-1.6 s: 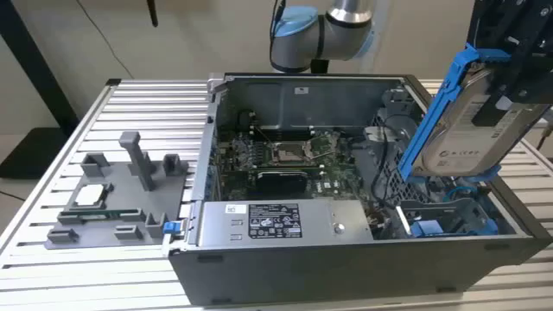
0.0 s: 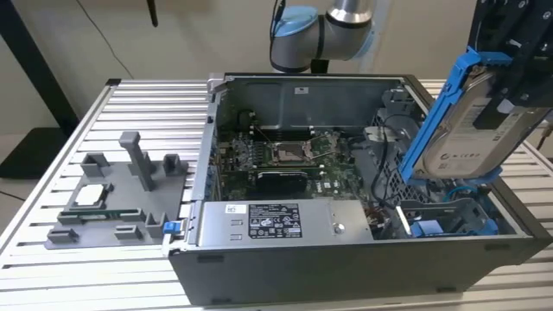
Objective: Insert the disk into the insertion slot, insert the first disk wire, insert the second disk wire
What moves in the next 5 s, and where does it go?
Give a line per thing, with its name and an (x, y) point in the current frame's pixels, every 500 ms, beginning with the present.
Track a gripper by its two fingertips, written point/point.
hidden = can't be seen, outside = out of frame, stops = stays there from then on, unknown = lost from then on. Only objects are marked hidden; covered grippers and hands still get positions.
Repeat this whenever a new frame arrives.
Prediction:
hard disk in blue caddy: (482, 121) (483, 127) (484, 133) (487, 139) (490, 143) (490, 147) (490, 150) (487, 158) (485, 163) (483, 165) (480, 168)
gripper: (477, 117)/(477, 117) (479, 123)/(479, 123) (479, 129)/(479, 129) (481, 135)/(481, 135) (486, 138)/(486, 138) (485, 141)/(485, 141) (485, 145)/(485, 145) (483, 150)/(483, 150) (481, 154)/(481, 154) (479, 156)/(479, 156) (476, 158)/(476, 158)

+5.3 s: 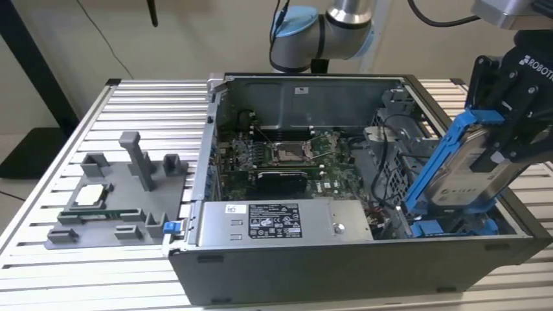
hard disk in blue caddy: (479, 168) (477, 171) (475, 173) (474, 175) (473, 176) (470, 179) (467, 184) (464, 187) (463, 190) (462, 190) (455, 198)
gripper: (475, 160)/(475, 160) (473, 162)/(473, 162) (471, 164)/(471, 164) (471, 165)/(471, 165) (471, 168)/(471, 168) (468, 171)/(468, 171) (465, 176)/(465, 176) (462, 180)/(462, 180) (460, 182)/(460, 182) (460, 182)/(460, 182) (449, 150)/(486, 205)

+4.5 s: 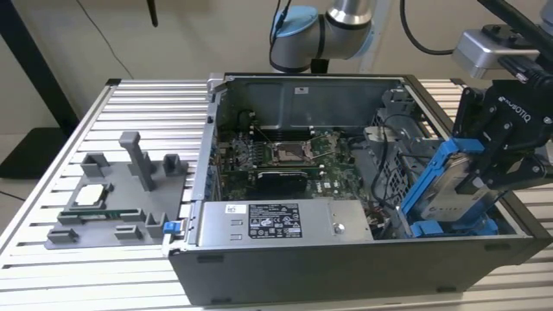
hard disk in blue caddy: (462, 190) (455, 198) (448, 207) (440, 215) (433, 224) (430, 227) stops
gripper: (460, 182)/(460, 182) (449, 150)/(486, 205) (451, 146)/(489, 201) (452, 142)/(490, 196) (446, 135)/(482, 187) (441, 130)/(474, 180) (438, 130)/(471, 178) (434, 131)/(468, 178) (431, 132)/(467, 180) (429, 133)/(467, 180) (441, 162)/(441, 162)

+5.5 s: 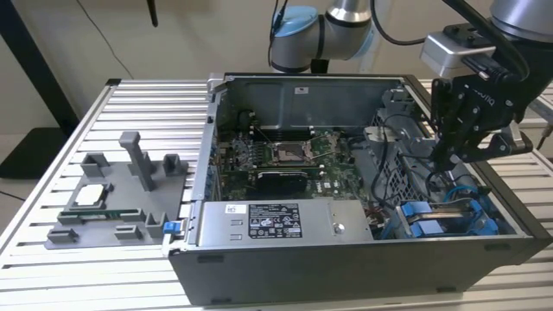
black disk wire: (418, 156) (418, 158) (418, 161) (418, 164) (420, 167) (421, 169) (421, 170) (421, 171) (420, 171) (422, 168) (424, 167)
gripper: (441, 163)/(441, 163) (442, 164)/(442, 164) (446, 169)/(446, 169) (444, 172)/(444, 172) (448, 178)/(448, 178) (453, 185)/(453, 185) (452, 186)/(452, 186) (450, 186)/(450, 186) (448, 187)/(448, 187) (452, 186)/(452, 186) (457, 185)/(457, 185)

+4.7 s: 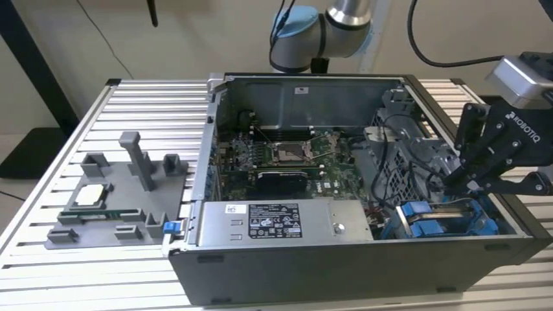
gripper: (454, 186)/(454, 186) (458, 185)/(458, 185) (458, 185)/(458, 185) (459, 186)/(459, 186) (461, 188)/(461, 188) (463, 190)/(463, 190) (461, 192)/(461, 192) stops

